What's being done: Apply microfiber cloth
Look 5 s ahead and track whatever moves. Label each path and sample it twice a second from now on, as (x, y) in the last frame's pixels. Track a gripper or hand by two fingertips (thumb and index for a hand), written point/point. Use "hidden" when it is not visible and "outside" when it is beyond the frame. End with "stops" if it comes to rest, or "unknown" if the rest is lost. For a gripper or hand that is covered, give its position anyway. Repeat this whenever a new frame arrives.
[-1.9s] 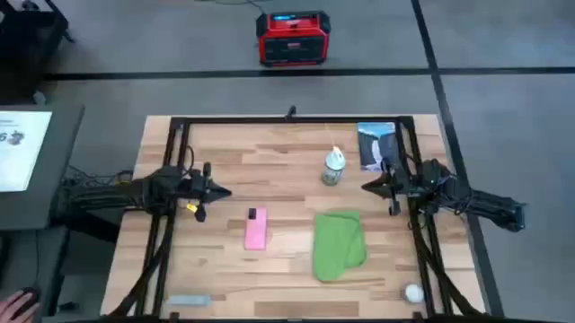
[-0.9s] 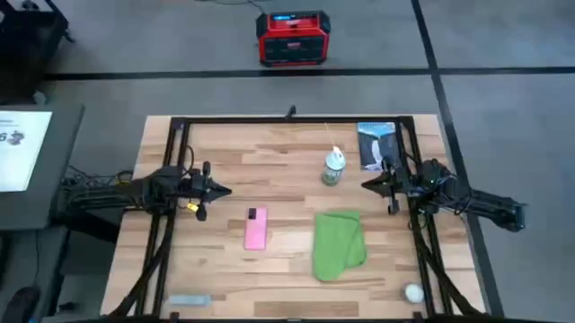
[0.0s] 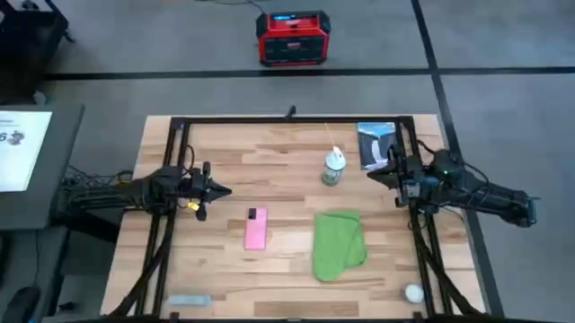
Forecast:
right gripper: (367, 174)/(367, 176) (330, 190)/(331, 193) (300, 212)/(301, 214) (281, 216)/(283, 218) (262, 221)/(264, 223) (263, 214)/(265, 216) (265, 217)/(267, 223) (264, 214)/(267, 218) (256, 221)/(258, 225) (246, 227)/(249, 231) (249, 227)/(251, 231)
human hand: outside outside outside outside (3, 314)/(13, 318) (20, 292)/(32, 295) (21, 292)/(32, 297) (22, 292)/(32, 296) (22, 292)/(32, 296) (20, 293)/(32, 296) (15, 293)/(31, 297)

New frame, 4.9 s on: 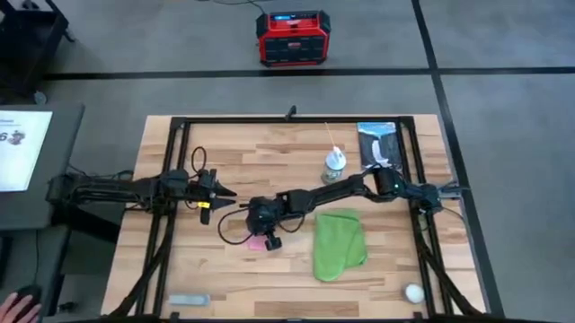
pink smartphone: (258, 229) (262, 229) (269, 228) (281, 228) (289, 228) stops
left gripper: (237, 195)/(236, 202) (237, 195)/(236, 202) (237, 195)/(236, 202) (238, 195)/(237, 202) (239, 194)/(238, 201) (244, 200)/(243, 206) (255, 208)/(255, 214) (263, 214)/(264, 219) (267, 219)/(268, 222) stops
right gripper: (248, 227)/(251, 231) (252, 227)/(254, 231) (258, 227)/(261, 231) (270, 227)/(272, 231) (282, 221)/(285, 225) (299, 223)/(301, 228) (304, 230)/(306, 233) (304, 231)/(306, 235) (306, 232)/(308, 235) (303, 233)/(305, 237) (298, 234)/(300, 238)

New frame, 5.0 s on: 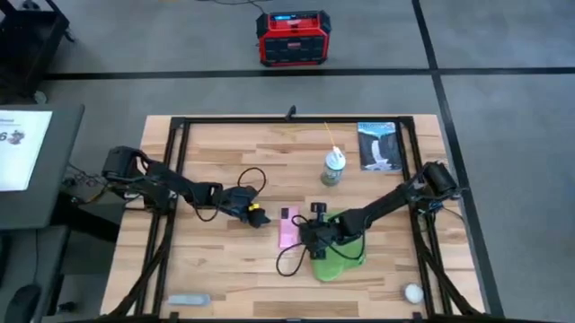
left gripper: (270, 220)/(270, 223) (273, 221)/(272, 223) (279, 224)/(278, 231) (276, 225)/(274, 229) (284, 223)/(283, 226) (277, 226)/(275, 229) (277, 223)/(275, 226) (277, 221)/(276, 223) (278, 220)/(277, 223) (278, 220)/(277, 223) (281, 216)/(278, 223)

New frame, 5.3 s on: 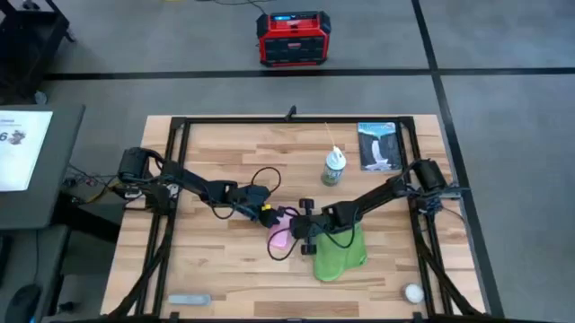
left gripper: (283, 214)/(279, 223) (284, 214)/(280, 223) (285, 224)/(285, 234) (283, 227)/(286, 236) (287, 224)/(289, 230) (288, 225)/(290, 228) (286, 230)/(287, 233) (285, 225)/(286, 228) stops
right gripper: (290, 229)/(292, 232) (290, 228)/(292, 231) (287, 223)/(289, 226) (290, 222)/(292, 225) (295, 222)/(297, 225) (299, 223)/(300, 227) (298, 224)/(298, 230) (294, 219)/(294, 229) (292, 214)/(291, 227) (293, 210)/(292, 223) (292, 209)/(290, 222)

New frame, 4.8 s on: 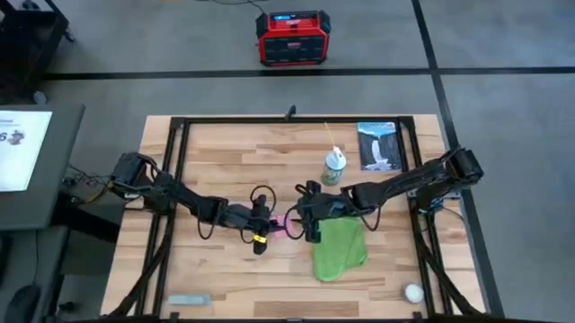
pink smartphone: (282, 227) (283, 225) (283, 225) (282, 224) (281, 223) (280, 221) (279, 214) (277, 203) (279, 185) (280, 156) (278, 145)
left gripper: (283, 226)/(284, 229) (286, 223)/(287, 226) (287, 223)/(288, 226) (287, 223)/(289, 226) (284, 222)/(285, 225) (281, 220)/(282, 225) (280, 213)/(281, 217) (280, 201)/(281, 206) (282, 183)/(284, 187) (280, 156)/(282, 160) (278, 144)/(279, 149)
right gripper: (294, 208)/(291, 221) (288, 211)/(287, 224) (288, 212)/(286, 222) (288, 214)/(285, 220) (289, 215)/(286, 221) (290, 217)/(288, 223) (300, 214)/(301, 221) (316, 208)/(321, 217) (335, 203)/(344, 214) (353, 185)/(359, 196) (351, 167)/(355, 177)

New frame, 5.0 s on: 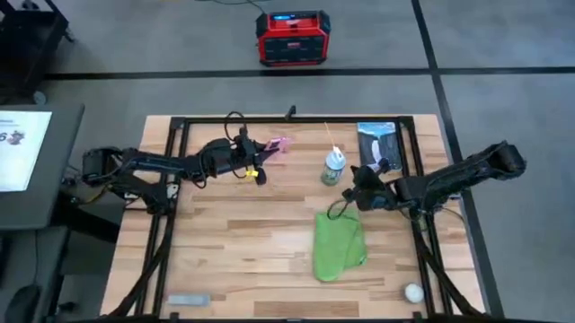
pink smartphone: (278, 145) (276, 143) (275, 140) (272, 137) (270, 134) (270, 133) (271, 134) (269, 134) stops
spray can with straw: (333, 168) (332, 168) (330, 169) (326, 175) (323, 180) (317, 188) (312, 194) stops
left gripper: (278, 144)/(279, 149) (276, 142)/(278, 146) (275, 139)/(277, 142) (272, 136)/(275, 139) (271, 133)/(273, 136) stops
right gripper: (351, 167)/(355, 177) (343, 160)/(348, 170) (336, 153)/(341, 163) (330, 157)/(334, 163) (327, 160)/(330, 163) (316, 168)/(319, 172) (312, 168)/(314, 171) (312, 165)/(313, 168) (307, 171)/(309, 174) stops

